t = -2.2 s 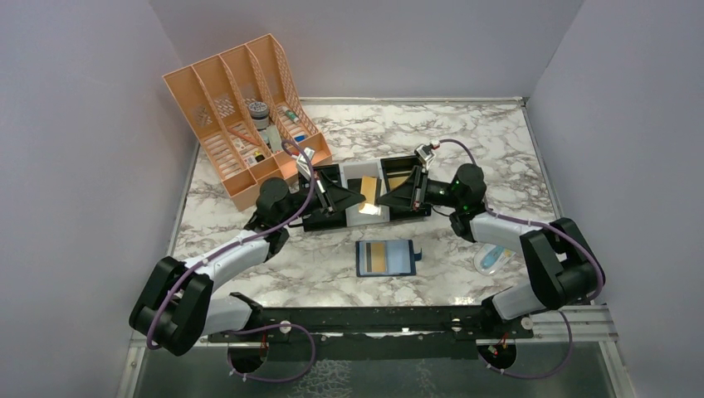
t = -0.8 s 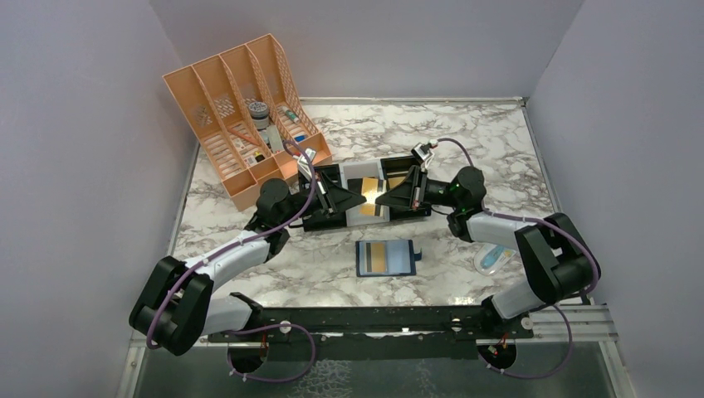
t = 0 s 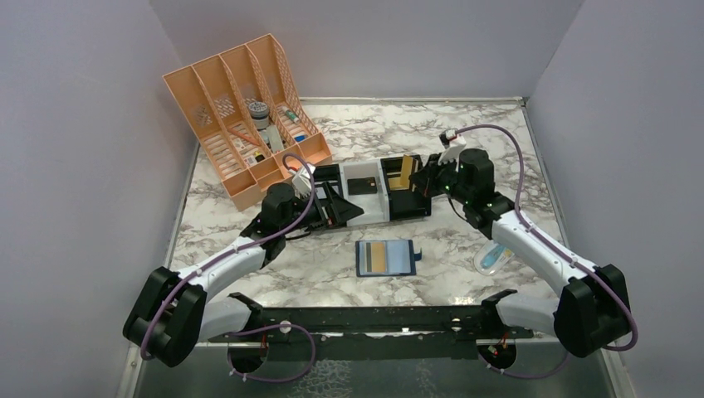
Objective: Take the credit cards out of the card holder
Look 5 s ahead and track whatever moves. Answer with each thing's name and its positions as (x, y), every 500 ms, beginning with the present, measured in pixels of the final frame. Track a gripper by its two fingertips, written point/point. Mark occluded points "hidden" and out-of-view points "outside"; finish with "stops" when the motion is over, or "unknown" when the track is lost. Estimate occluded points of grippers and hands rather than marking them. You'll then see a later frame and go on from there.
robot's left gripper: (348, 216)/(363, 210) (332, 209)/(354, 206) (322, 212)/(347, 210) (321, 215)/(346, 212) (320, 214)/(345, 212) (321, 214)/(345, 212) (322, 214)/(346, 211) (326, 215)/(349, 212) (333, 221)/(355, 218) (348, 235)/(369, 234) (356, 247)/(376, 249)
robot's right gripper: (410, 176)/(410, 176) (406, 176)/(406, 176) (409, 181)/(409, 181) (406, 175)/(406, 175) (402, 176)/(402, 176) (400, 185)/(403, 177) (400, 171)/(405, 164) (408, 164)/(414, 162) (381, 207)/(386, 206) (379, 240)/(385, 241) (380, 253)/(385, 254)

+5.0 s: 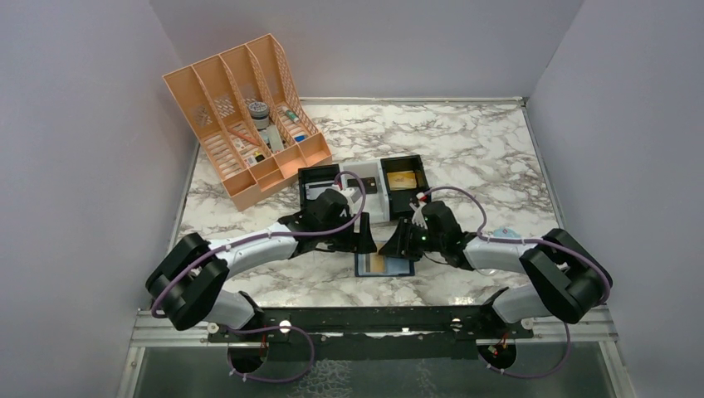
robot's left gripper: (356, 247)/(376, 249) (361, 251)/(375, 253) (366, 257)/(371, 258) (365, 257)/(369, 258) (363, 257)/(367, 258) (364, 256)/(367, 257) (363, 256)/(366, 257) (363, 256)/(366, 257) (361, 256)/(364, 257) (361, 253)/(367, 254) (378, 249)/(385, 252)

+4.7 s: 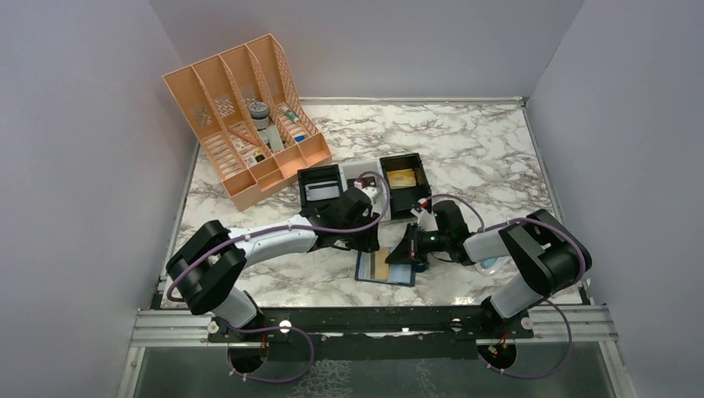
robot's left gripper: (372, 246)/(379, 248) (378, 255)/(382, 257) (373, 257)/(378, 258) (369, 261)/(372, 262) (368, 261)/(371, 262) (369, 260)/(372, 261) (370, 260)/(372, 261) (370, 259)/(373, 261) (371, 250)/(383, 254) (374, 257)/(385, 261) (374, 255)/(385, 260)

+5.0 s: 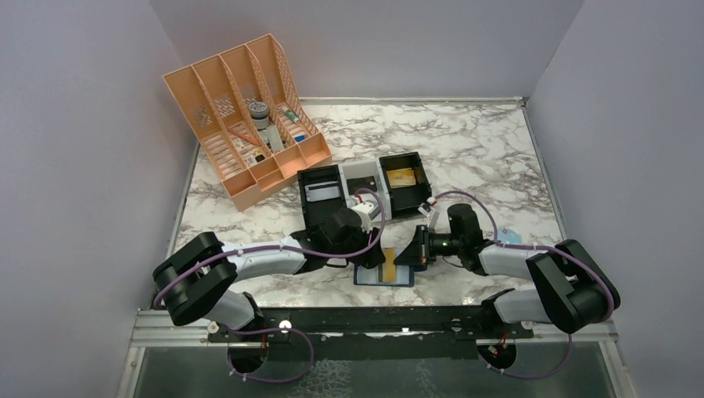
gold card with black stripe: (386, 265) (386, 268) (387, 268) (389, 268) (391, 269) (396, 263) (403, 230) (411, 198) (411, 179) (405, 174) (399, 177)
robot's left gripper: (374, 255)/(385, 260) (376, 261)/(383, 264) (377, 264)/(381, 265) (379, 264)/(382, 264) (379, 263)/(382, 264) (374, 261)/(377, 262) (363, 254)/(376, 257) (337, 228)/(362, 231) (313, 222)/(342, 222) (309, 226)/(338, 226) (309, 227)/(338, 226)
robot's right gripper: (395, 261)/(395, 261) (395, 265)/(395, 265) (393, 265)/(394, 265) (391, 265)/(392, 266) (391, 267)/(391, 267) (397, 259)/(397, 259) (404, 233)/(404, 233) (412, 198)/(412, 198) (416, 164)/(416, 164) (411, 168)/(411, 168) (404, 170)/(404, 170)

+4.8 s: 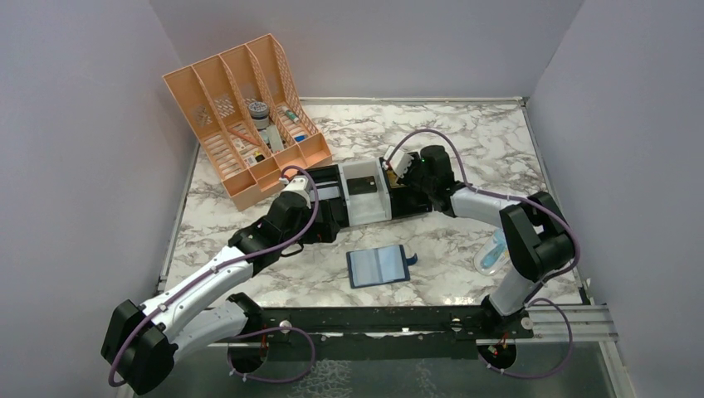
robot's right gripper: (406, 169)/(406, 169) (401, 173)/(402, 173) (401, 184)/(403, 177) (402, 166)/(403, 166) (407, 188)/(407, 188) (409, 183)/(409, 183) (408, 179)/(408, 179) (406, 175)/(413, 174) (405, 194)/(432, 193) (388, 213)/(405, 211) (365, 253)/(381, 246)

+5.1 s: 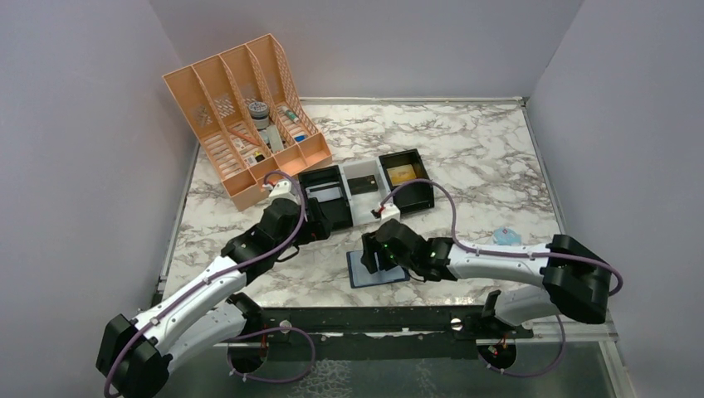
robot's left gripper: (302, 228)/(331, 222) (299, 230)/(327, 224) (299, 231)/(327, 224) (303, 232)/(331, 226) (310, 234)/(337, 230) (310, 234)/(338, 230) (321, 236)/(347, 235) (327, 241)/(352, 240) (313, 231)/(339, 227) (301, 233)/(328, 226) (301, 235)/(328, 228)
robot's right gripper: (363, 258)/(379, 252) (353, 268)/(374, 260) (356, 264)/(370, 259) (354, 264)/(368, 260) (354, 263)/(366, 259) (361, 262)/(366, 260) (372, 251)/(376, 251) (392, 242)/(404, 243) (364, 256)/(378, 251) (351, 263)/(368, 255) (355, 261)/(368, 256)

